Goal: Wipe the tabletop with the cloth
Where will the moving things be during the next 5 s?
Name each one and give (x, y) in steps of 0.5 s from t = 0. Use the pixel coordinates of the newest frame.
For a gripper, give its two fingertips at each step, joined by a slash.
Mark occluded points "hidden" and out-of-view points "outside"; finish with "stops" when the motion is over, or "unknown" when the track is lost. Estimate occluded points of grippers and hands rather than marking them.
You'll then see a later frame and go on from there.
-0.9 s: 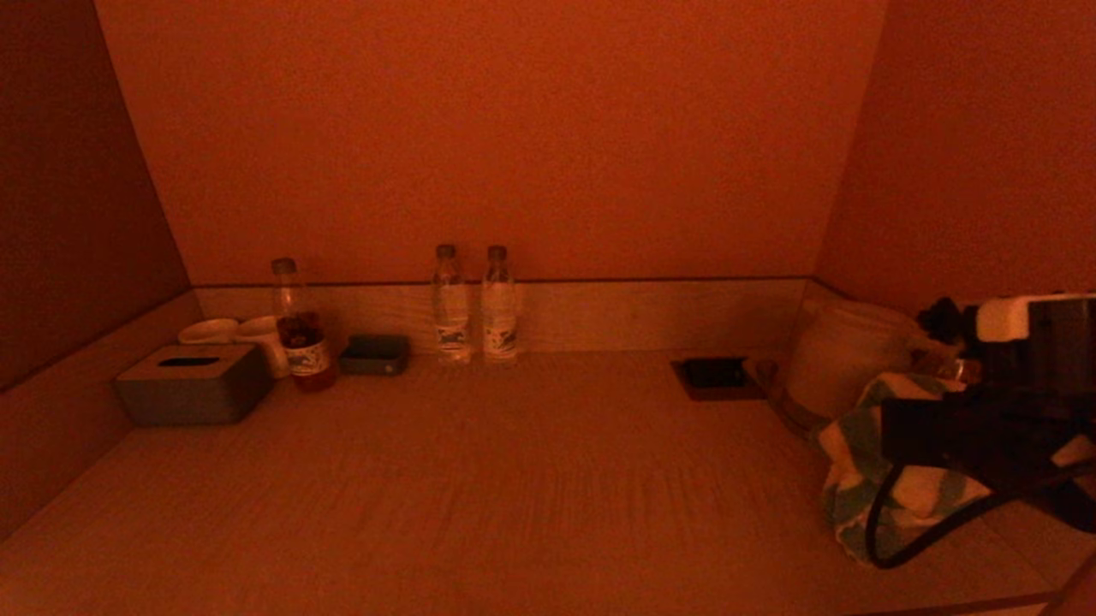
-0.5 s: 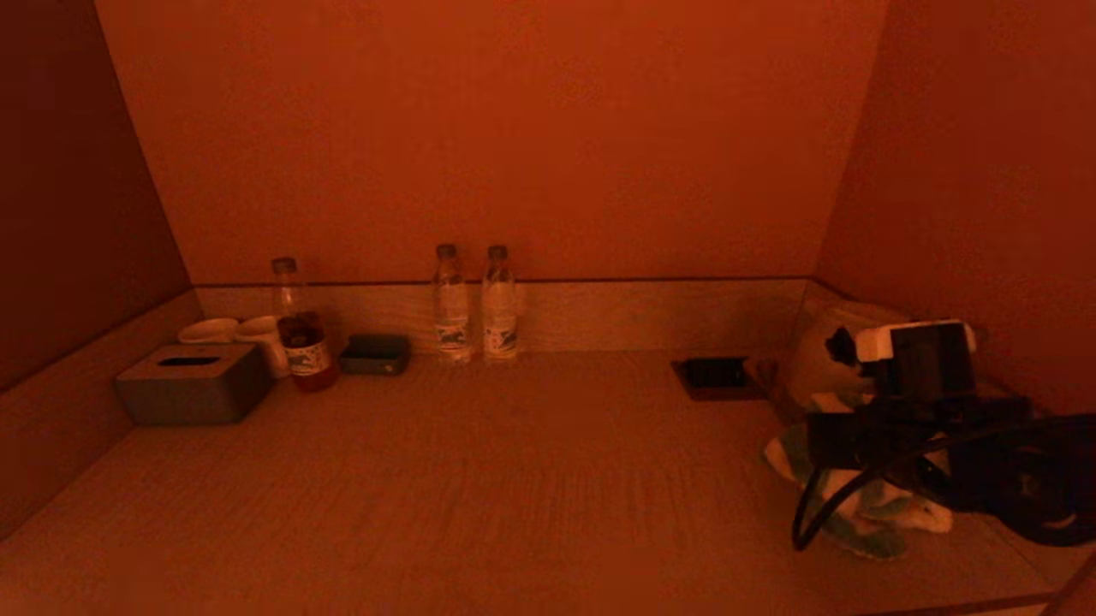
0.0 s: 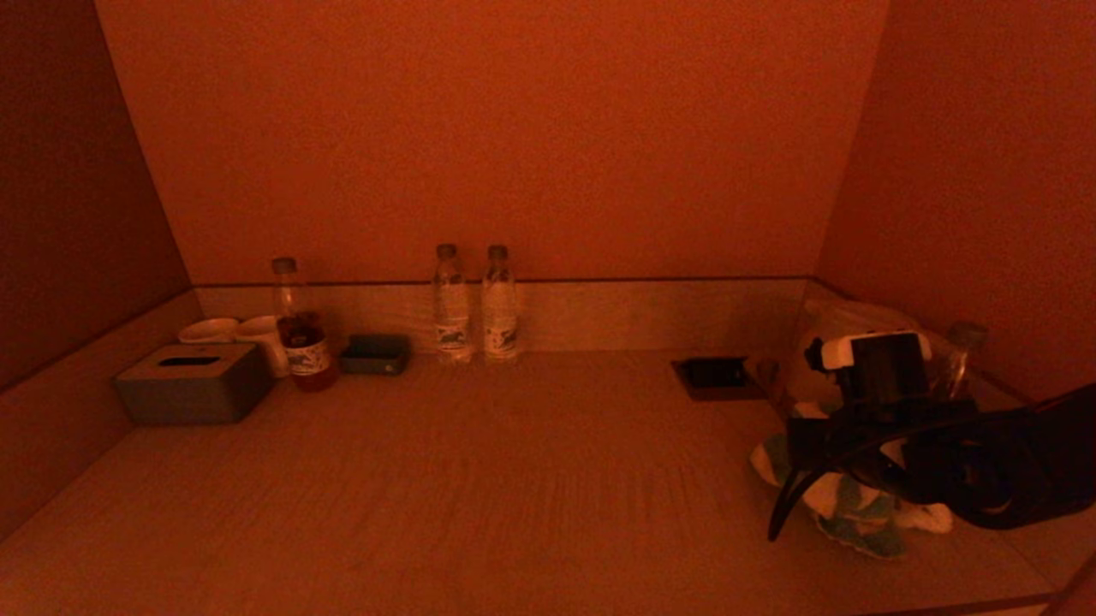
green and white striped cloth: (849, 481) (837, 482) (828, 475) (821, 468) (843, 477) (873, 507) (876, 517) (869, 517) (859, 516) stops
robot's right gripper: (808, 427)/(812, 427) (787, 431)/(791, 431) (760, 417)/(764, 417) (783, 411)/(787, 411) (825, 429)/(830, 430) (852, 487)/(857, 488) (854, 502)/(860, 503) (827, 496)/(890, 508) (837, 453)/(933, 469) (866, 424)/(987, 433) (957, 436)/(1012, 435)

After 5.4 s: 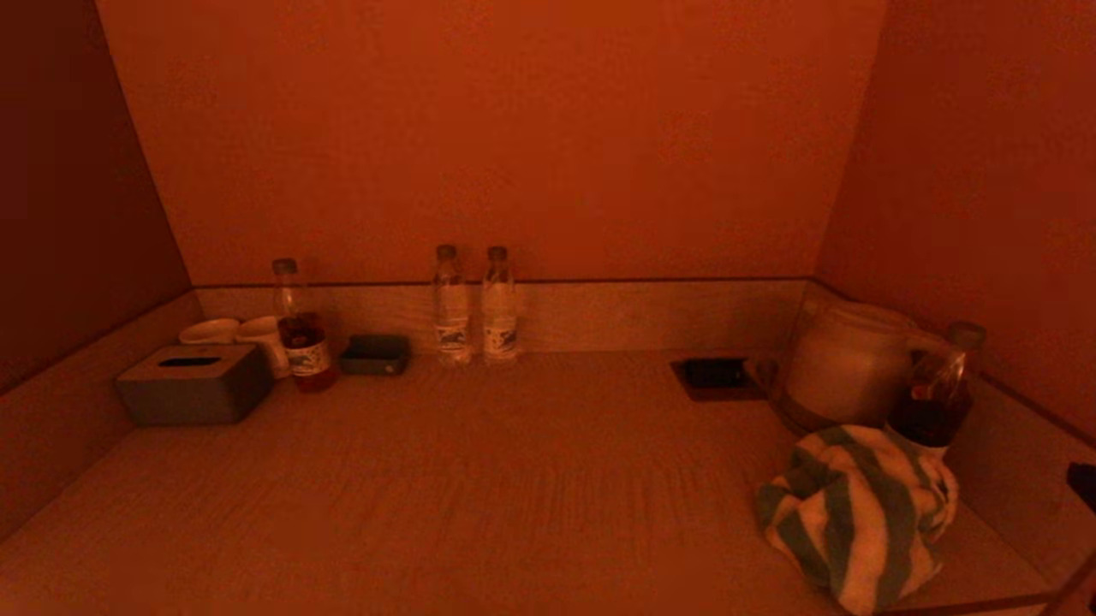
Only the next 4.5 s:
robot's right gripper: (1059, 456)/(1060, 456) outside outside outside outside outside outside outside outside outside

